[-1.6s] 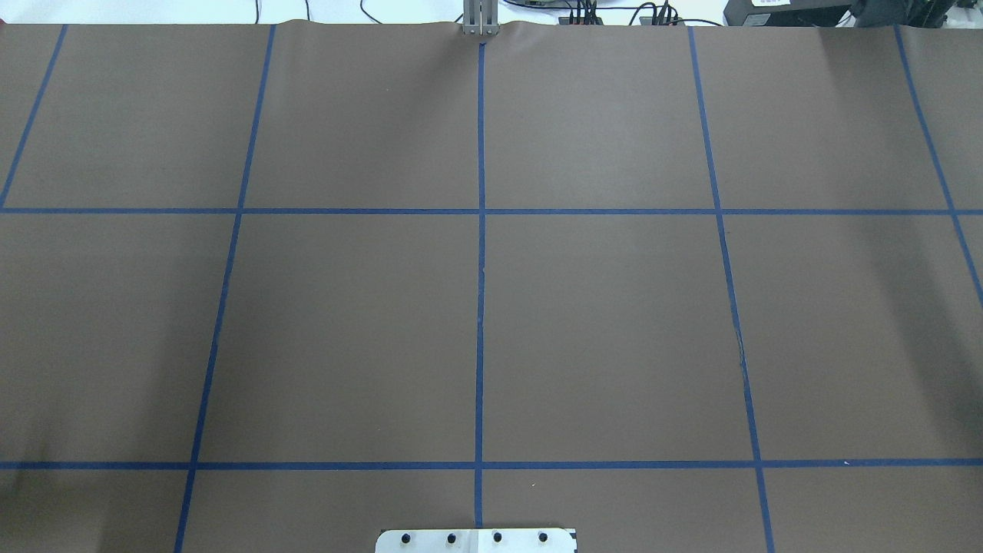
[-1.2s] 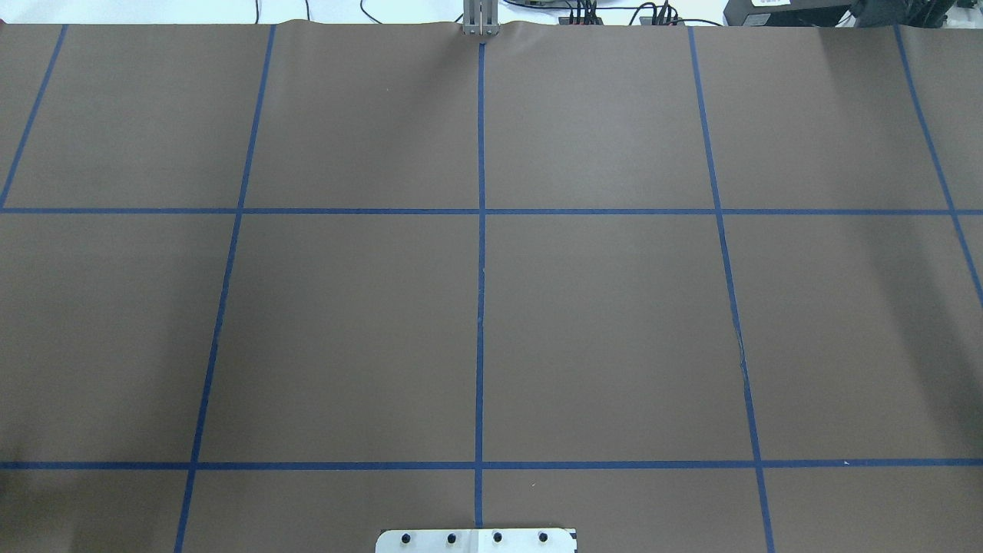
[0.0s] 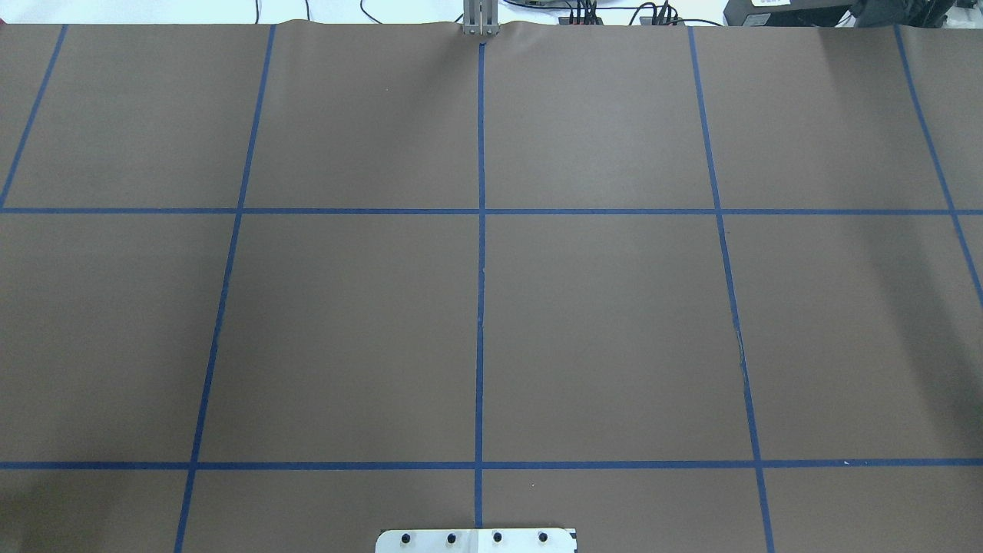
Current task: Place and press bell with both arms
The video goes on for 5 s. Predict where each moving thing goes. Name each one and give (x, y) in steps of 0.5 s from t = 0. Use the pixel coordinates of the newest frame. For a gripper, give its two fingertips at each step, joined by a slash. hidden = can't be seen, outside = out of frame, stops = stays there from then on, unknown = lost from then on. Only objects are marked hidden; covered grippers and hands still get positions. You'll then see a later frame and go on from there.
robot's left gripper: outside outside outside outside outside outside outside outside outside outside/(21, 296) (119, 210)/(166, 188)

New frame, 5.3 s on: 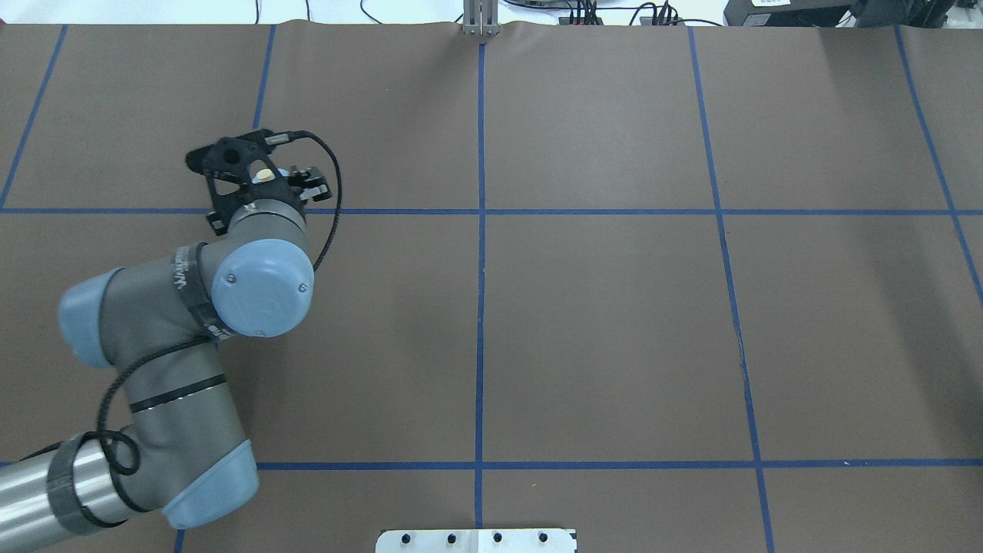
light blue bell: (273, 181) (400, 183) (458, 185) hidden hidden hidden hidden hidden hidden (487, 229) (487, 229)
robot's left gripper: (250, 186)/(293, 172) (401, 177)/(440, 176) (452, 170)/(490, 175) (460, 181)/(496, 187) (472, 199)/(508, 206) (474, 204)/(509, 210) (474, 206)/(509, 213) (468, 206)/(512, 214) (468, 185)/(522, 195) (418, 117)/(472, 131) (299, 82)/(351, 103)

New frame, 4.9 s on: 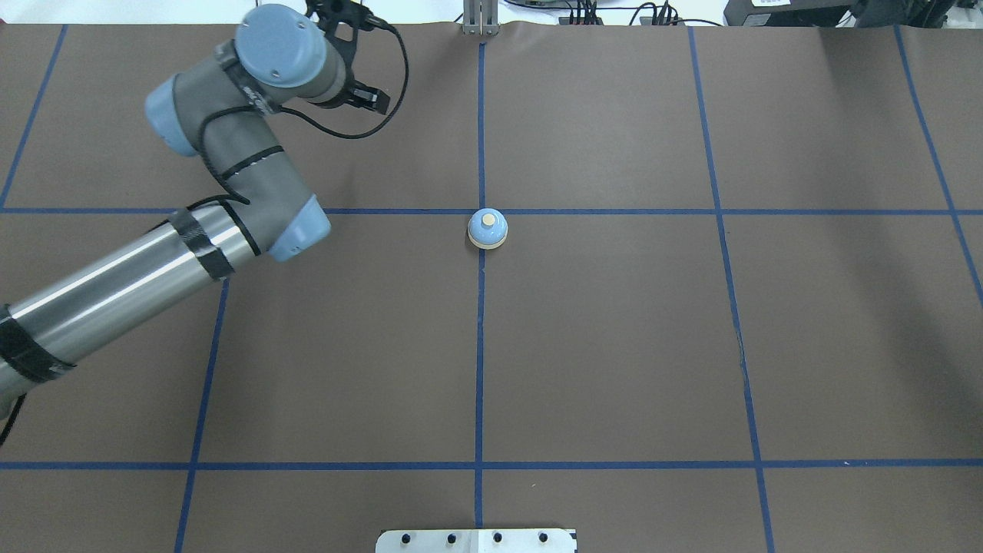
robot's left gripper: (322, 84)/(374, 104) (204, 70)/(257, 92) (87, 52)/(144, 76) (13, 83)/(73, 108) outside/(58, 124) outside/(54, 128) stops
robot's right gripper: outside (823, 128)/(887, 129) (681, 150)/(745, 154) (555, 151)/(613, 162) (498, 173)/(536, 184) (490, 201)/(490, 201) (493, 207)/(493, 207) (498, 214)/(498, 214) (499, 216)/(499, 216) (497, 215)/(497, 215) (492, 185)/(493, 185)

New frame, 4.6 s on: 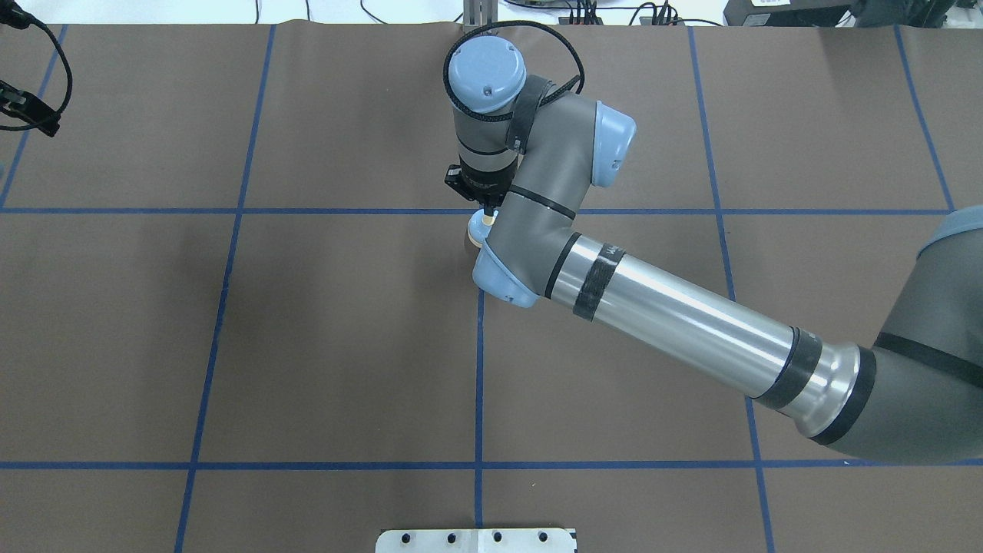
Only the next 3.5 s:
robot's left gripper: outside/(52, 128) outside/(45, 127) outside outside outside outside outside outside
robot's right gripper: (495, 210)/(495, 210) (500, 172)/(509, 175) (659, 141)/(716, 145) (891, 153)/(956, 145) outside outside outside outside

